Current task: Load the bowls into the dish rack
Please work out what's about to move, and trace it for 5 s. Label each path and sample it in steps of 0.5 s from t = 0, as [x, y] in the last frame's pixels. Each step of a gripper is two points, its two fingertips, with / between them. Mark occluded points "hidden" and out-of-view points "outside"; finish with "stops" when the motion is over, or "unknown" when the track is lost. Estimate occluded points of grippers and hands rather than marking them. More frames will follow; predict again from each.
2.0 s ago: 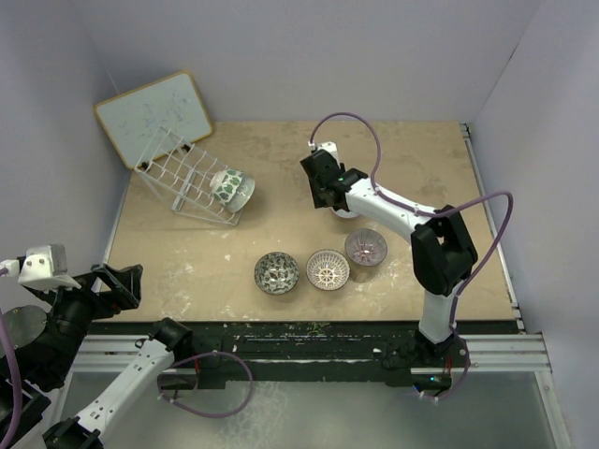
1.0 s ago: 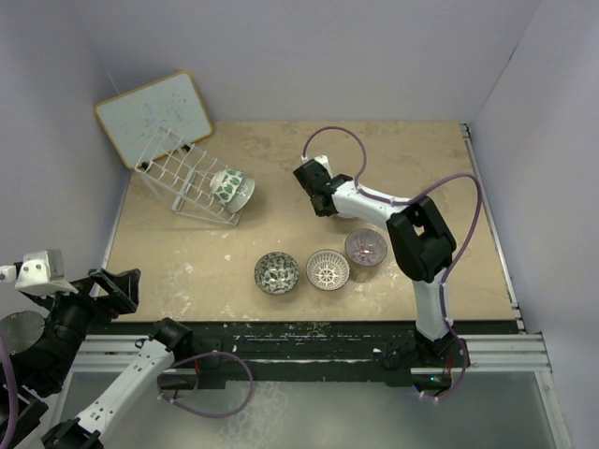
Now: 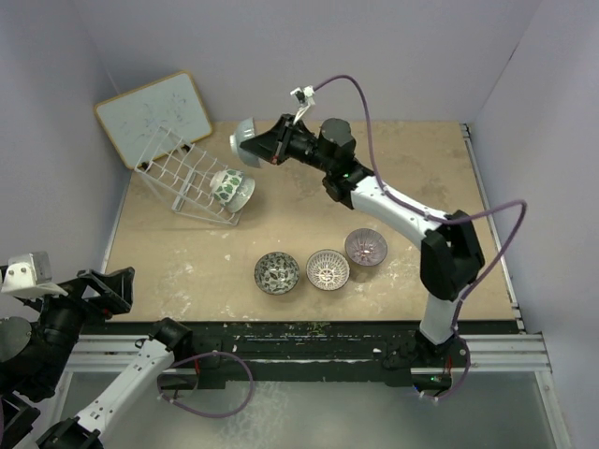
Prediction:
grey-blue bowl: [246, 143] [231, 153] [215, 163] [208, 173] [211, 179] [212, 180] stops
robot's right gripper: [243, 143]/[243, 143] [217, 158]/[217, 158] [217, 159]/[217, 159] [214, 164]/[214, 164] [214, 166]/[214, 166] [215, 170]/[215, 170] [217, 166]/[215, 170] [220, 168]/[219, 173] [219, 169]/[220, 177] [220, 172]/[224, 181] [224, 171]/[229, 179]

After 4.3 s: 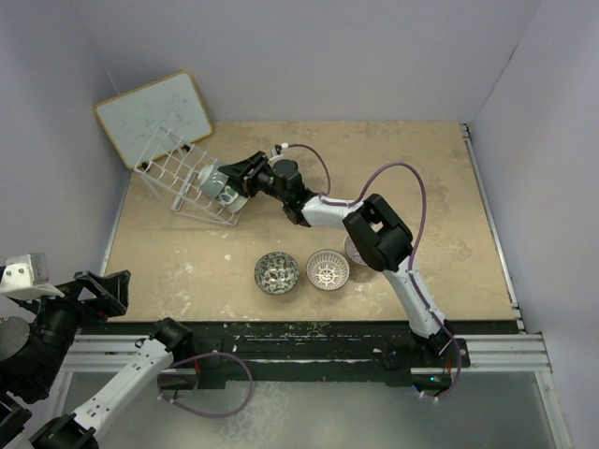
robot's right gripper: [219, 171]/[223, 179] [222, 173]/[227, 182] [230, 168]/[235, 176] [246, 177]/[252, 184] [244, 179]/[251, 186] [241, 175]/[247, 183] [238, 175]/[244, 182] [249, 170]/[265, 176] [240, 285]/[261, 273] [258, 296]/[273, 284] [262, 288]/[267, 284]

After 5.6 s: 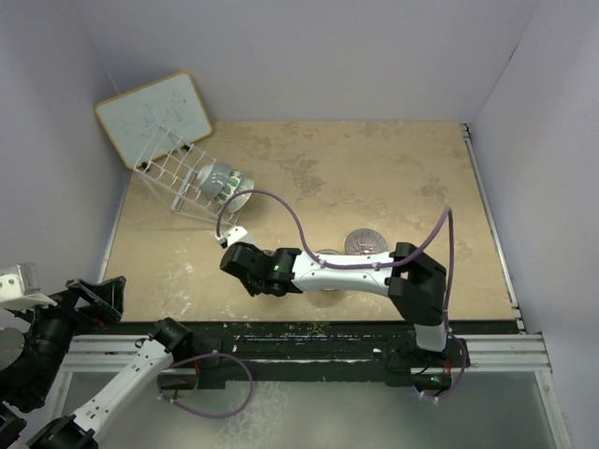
pink bowl with black floral interior: [272, 270] [239, 226] [193, 178] [184, 166] [193, 157] [198, 165] [198, 168] [199, 170] [201, 171] stops
robot's left gripper: [81, 286]/[121, 278] [75, 289]/[116, 280] [73, 290]/[113, 281] [67, 293]/[107, 284] [65, 294]/[105, 285] [68, 294]/[109, 284] [70, 294]/[111, 284] stops
robot's right gripper: [253, 278]/[253, 278] [226, 229]/[226, 229] [195, 178]/[195, 178] [194, 162]/[194, 162] [202, 150]/[202, 150] [207, 156]/[207, 156] [208, 161]/[208, 161] [209, 162]/[209, 162] [208, 162]/[208, 164] [210, 163]/[211, 169] [216, 167]/[217, 175]

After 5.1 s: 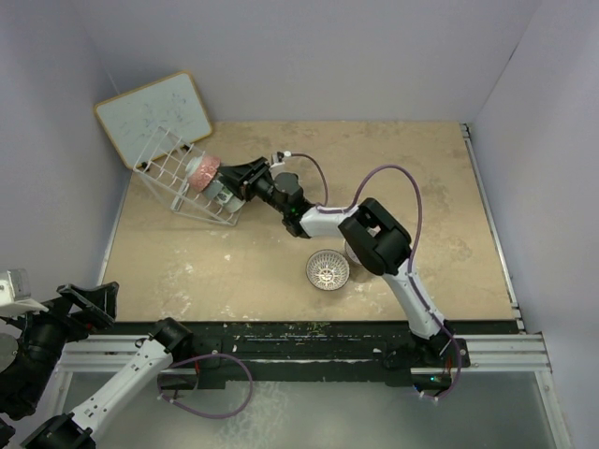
white bowl with brown lattice pattern: [328, 269] [328, 269] [328, 269] [328, 269] [305, 253] [282, 237] [252, 208] [215, 177] [185, 151] [187, 148] [186, 158]
robot's left gripper: [74, 293]/[114, 283] [74, 291]/[114, 281] [78, 287]/[118, 277] [86, 283]/[126, 273] [86, 283]/[126, 273] [84, 285]/[124, 275] [73, 287]/[112, 276] [71, 289]/[111, 278] stops
robot's right gripper: [219, 170]/[220, 177] [232, 175]/[238, 184] [268, 235]/[288, 233] [300, 277]/[321, 270] [310, 282]/[318, 278] [298, 269]/[299, 269] [240, 211]/[240, 211] [193, 154]/[193, 154] [190, 146]/[190, 146] [191, 143]/[191, 143] [189, 151]/[189, 151]

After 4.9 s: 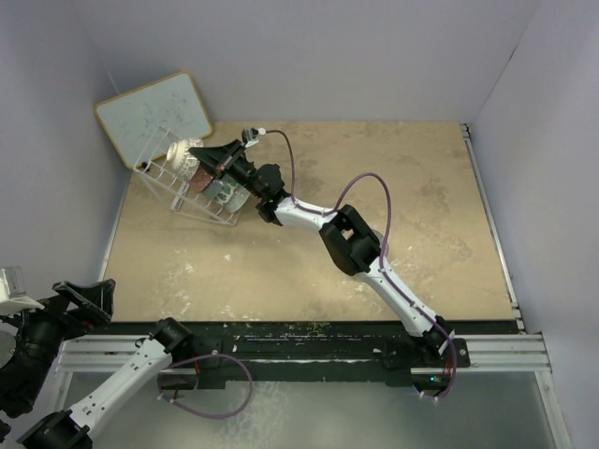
robot's left gripper: [71, 292]/[110, 281] [70, 292]/[110, 281] [70, 292]/[110, 281] [70, 292]/[110, 281] [70, 292]/[110, 281] [71, 292]/[110, 281] [71, 292]/[111, 281] [75, 290]/[115, 280] [83, 285]/[123, 275] stops
robot's right gripper: [189, 151]/[189, 151] [189, 151]/[189, 151] [190, 156]/[190, 156] [194, 160]/[194, 161] [195, 160]/[196, 164] [199, 160]/[202, 167] [211, 167]/[215, 174] [263, 181]/[280, 184] [330, 243]/[350, 242] [341, 253]/[356, 252] [351, 255]/[355, 255]

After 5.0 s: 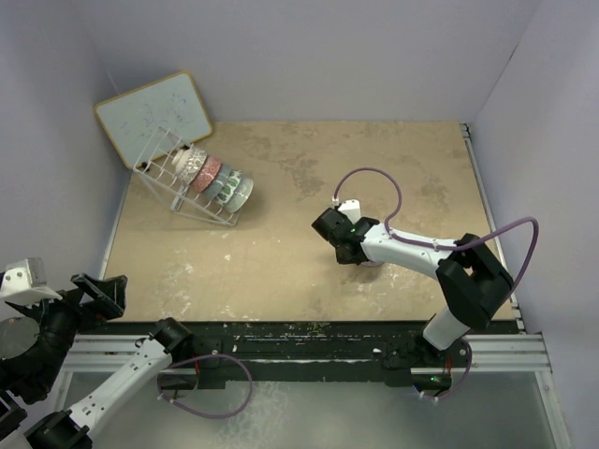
purple striped bowl: [369, 248] [355, 236] [230, 164] [183, 145] [169, 147] [169, 151] [170, 154] [172, 155] stops
robot's left gripper: [83, 288]/[123, 277] [81, 291]/[120, 280] [73, 290]/[111, 279] stops
robot's right gripper: [351, 255]/[356, 255] [328, 232]/[328, 232] [219, 157]/[219, 157] [183, 141]/[183, 141] [176, 143]/[176, 143] [176, 150]/[176, 150] [176, 148]/[176, 149] [180, 144]/[180, 145] stops

